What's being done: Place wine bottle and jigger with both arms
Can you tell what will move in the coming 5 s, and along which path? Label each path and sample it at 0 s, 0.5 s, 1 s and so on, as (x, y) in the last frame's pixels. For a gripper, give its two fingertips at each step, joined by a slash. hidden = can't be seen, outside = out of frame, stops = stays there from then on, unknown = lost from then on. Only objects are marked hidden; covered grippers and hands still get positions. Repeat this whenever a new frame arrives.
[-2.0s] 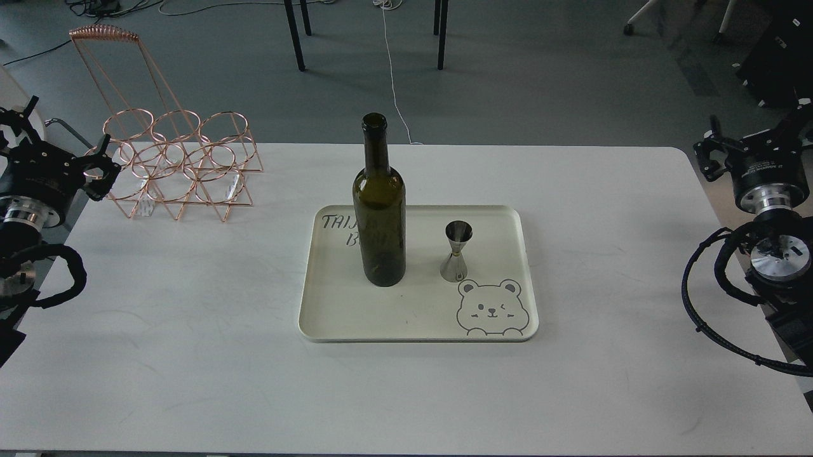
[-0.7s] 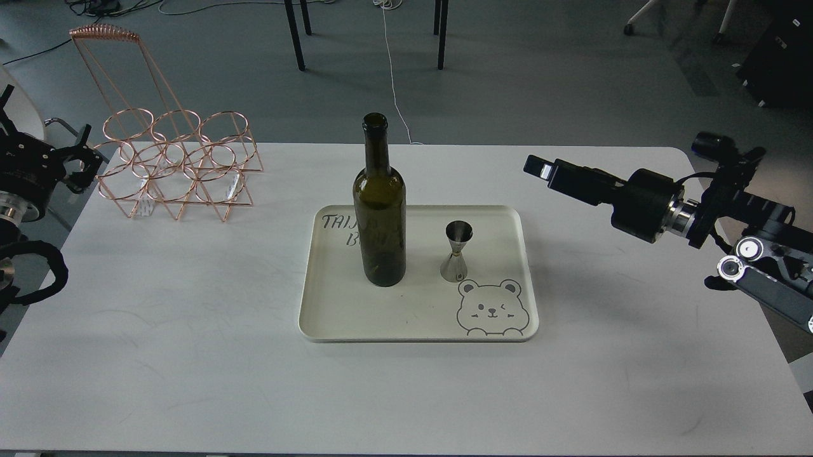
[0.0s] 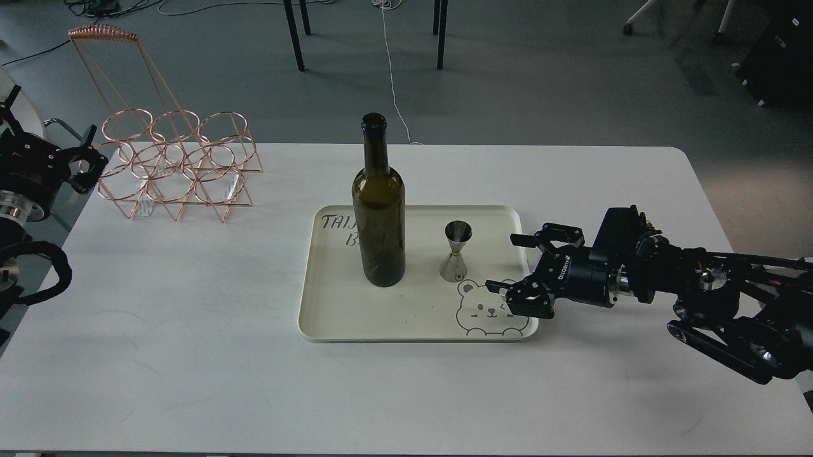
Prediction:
steel jigger: (456, 251) (456, 251) (456, 251) (457, 243) (464, 232) (516, 198) (606, 207) (642, 239) (644, 247) (649, 253) (647, 255)
robot's left gripper: (19, 92)/(89, 126) (3, 92)/(76, 124) (8, 102)/(79, 134) outside/(71, 137) outside/(70, 138) outside/(70, 132) outside/(67, 128) stops
robot's right gripper: (491, 284)/(514, 242) (443, 281)/(462, 248) (438, 271)/(454, 245) (445, 258)/(449, 252) (448, 251)/(450, 249) (507, 200)/(508, 199) (631, 187)/(633, 186) (638, 238)/(640, 237) (637, 244)/(644, 242) (643, 254)/(652, 251) (633, 261)/(662, 253)

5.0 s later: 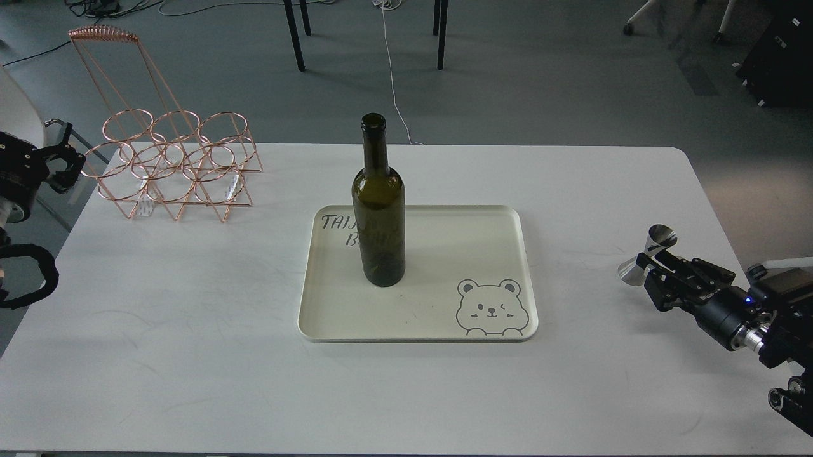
dark green wine bottle: (380, 211) (380, 211) (380, 211) (380, 211) (380, 211) (380, 211) (380, 211) (380, 211) (378, 206) (374, 189) (266, 83)
robot's left gripper: outside/(64, 124) outside/(46, 106) outside/(68, 73) outside/(149, 44) (314, 150)/(277, 115) (374, 191)/(339, 146) (398, 166)/(364, 131) (404, 158)/(378, 133) (392, 139)/(376, 125) (386, 120)/(381, 115) outside
robot's right gripper: (634, 261)/(662, 253) (706, 264)/(751, 261) (743, 187)/(783, 199) (792, 76)/(793, 117) outside/(777, 77) outside/(769, 71) stops

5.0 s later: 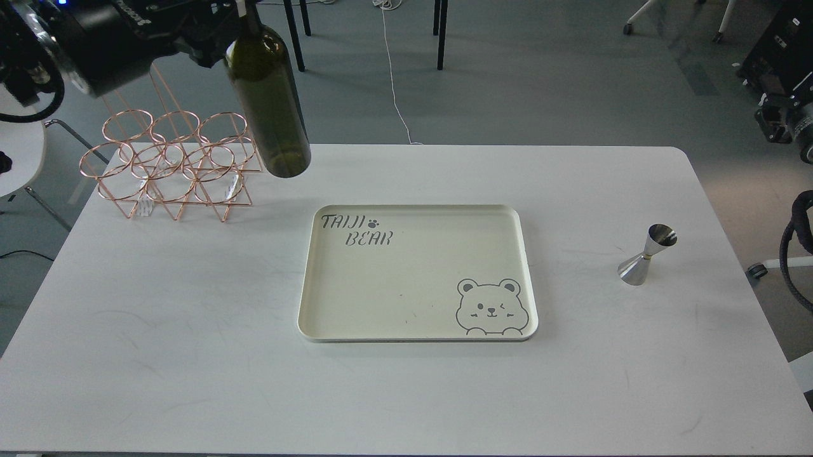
dark green wine bottle: (264, 81) (167, 76) (180, 88) (184, 95) (187, 109) (189, 119) (188, 122) (187, 124) (191, 131) (196, 142) (196, 142)
robot's left gripper: outside outside outside (175, 4)/(169, 1) (173, 23)/(164, 18) (170, 39)/(155, 32) (169, 56)/(153, 50) (167, 57)/(153, 52) (169, 52)/(153, 46) (182, 61)/(141, 46) (155, 6)/(107, 11)

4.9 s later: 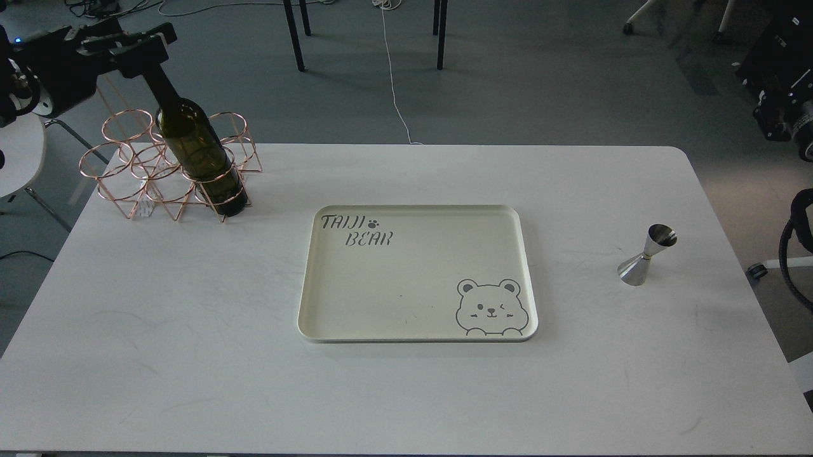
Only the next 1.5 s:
robot's left gripper: (169, 23)/(118, 19) outside outside/(44, 65) outside/(70, 119)
robot's right gripper: outside/(767, 69) outside/(787, 59) outside/(796, 82) outside/(765, 127)

